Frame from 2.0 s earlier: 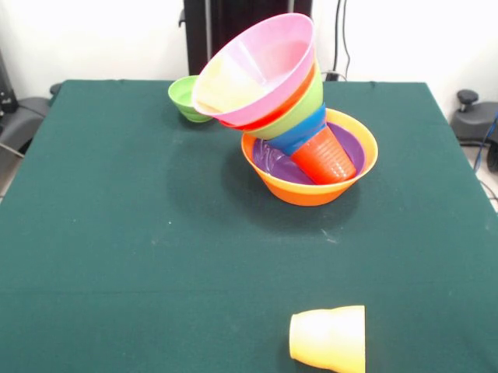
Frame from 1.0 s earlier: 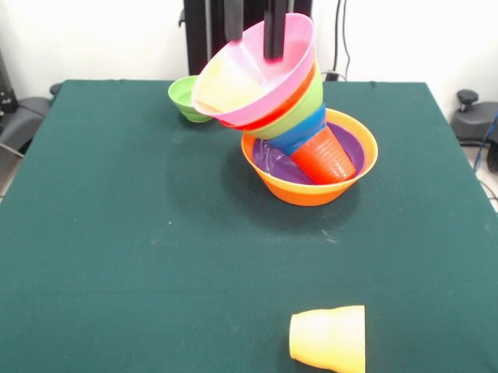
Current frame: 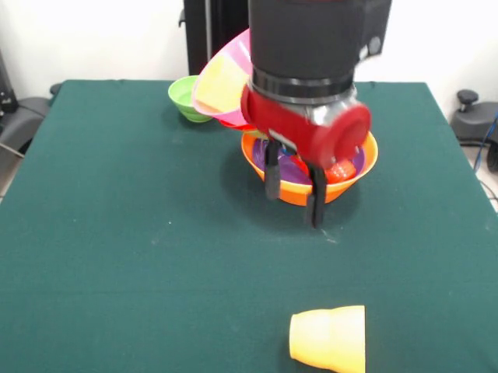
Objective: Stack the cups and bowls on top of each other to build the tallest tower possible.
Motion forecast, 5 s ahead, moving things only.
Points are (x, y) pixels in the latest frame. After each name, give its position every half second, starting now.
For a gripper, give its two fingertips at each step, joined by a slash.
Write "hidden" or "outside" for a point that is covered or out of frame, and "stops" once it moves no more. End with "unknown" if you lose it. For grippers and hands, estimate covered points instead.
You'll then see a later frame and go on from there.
yellow plastic cup: (329, 339) (329, 339) (329, 339) (329, 339) (327, 332) (323, 320) (321, 315) (321, 309) (322, 305) stops
gripper: (308, 222)/(277, 201) (333, 271)/(302, 249) (379, 325)/(344, 302) outside/(367, 354) outside/(348, 361) (356, 364)/(324, 340) (345, 351)/(314, 326) (349, 346)/(318, 322) (359, 331)/(329, 307) (371, 323)/(340, 299) (370, 314)/(339, 292)

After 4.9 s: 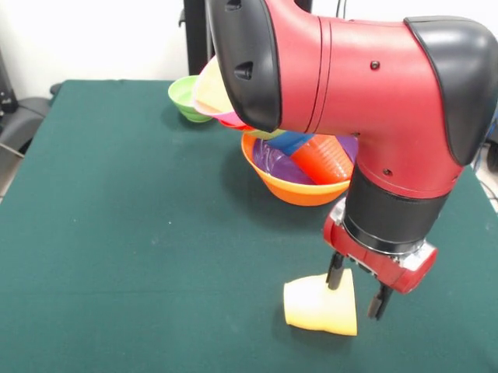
yellow plastic cup: (322, 303) (323, 300) (321, 295) (320, 292) (320, 290) (315, 287) (307, 291) (333, 280) (357, 229) (381, 149) (415, 75)
gripper: (370, 317)/(339, 294) (371, 309)/(341, 287) (368, 304)/(338, 282) (358, 280)/(331, 259) (338, 275)/(313, 254) (306, 274)/(283, 252) (293, 271)/(293, 271) (317, 261)/(317, 261) (344, 202)/(344, 202) (371, 126)/(371, 126) (407, 55)/(407, 55)

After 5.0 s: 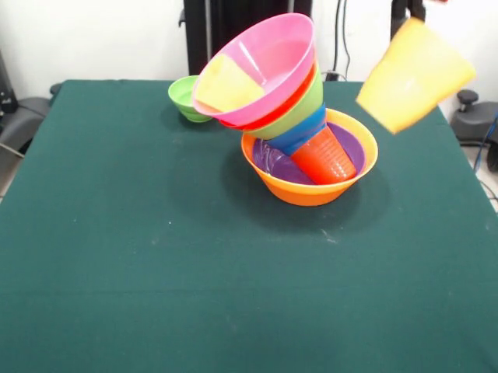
yellow plastic cup: (415, 75) (386, 30) (344, 4) (327, 0) hidden (294, 0) (288, 0) (291, 0) (317, 0) (337, 0) (335, 2)
gripper: (407, 55)/(407, 55) (382, 16)/(382, 16) outside outside outside outside outside outside outside outside outside

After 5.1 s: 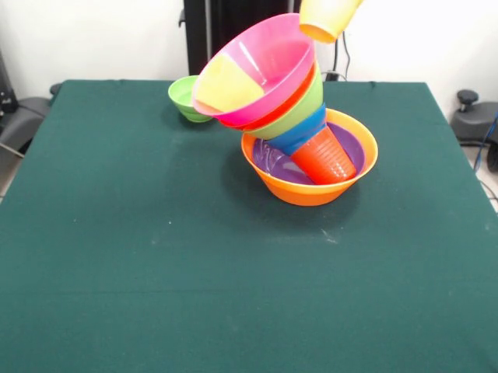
yellow plastic cup: (332, 2) (305, 8) (275, 12) (270, 16) (279, 19) (294, 19) (301, 8) (305, 2) (305, 11) (285, 49) (267, 57)
pink bowl: (256, 71) (256, 71) (256, 71) (256, 71) (256, 71) (260, 71) (266, 68) (269, 67) (269, 67) (268, 67) (264, 68)
pale yellow cup: (228, 84) (228, 84) (228, 84) (228, 84) (228, 84) (231, 78) (237, 69) (243, 63) (244, 63) (239, 66) (234, 72)
red bowl: (268, 95) (268, 95) (268, 95) (268, 95) (268, 95) (271, 93) (274, 89) stops
gripper: outside (293, 1)/(293, 1) (264, 5)/(264, 5) (258, 10)/(258, 10) (270, 13)/(270, 13) (284, 14)/(284, 14) outside outside (294, 0)/(294, 0) (292, 16)/(285, 17) (313, 20)/(289, 24)

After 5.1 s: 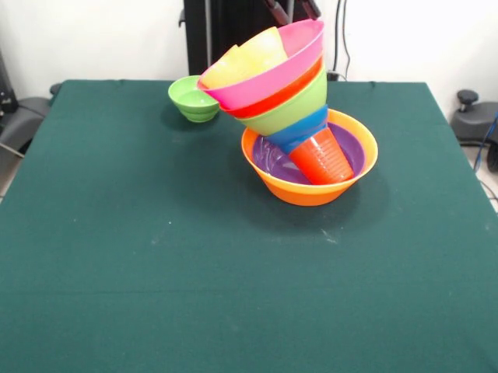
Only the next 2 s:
gripper: (316, 20)/(292, 24) (321, 15)/(296, 20) (303, 17)/(275, 20) (254, 9)/(223, 11) (206, 5)/(176, 6)

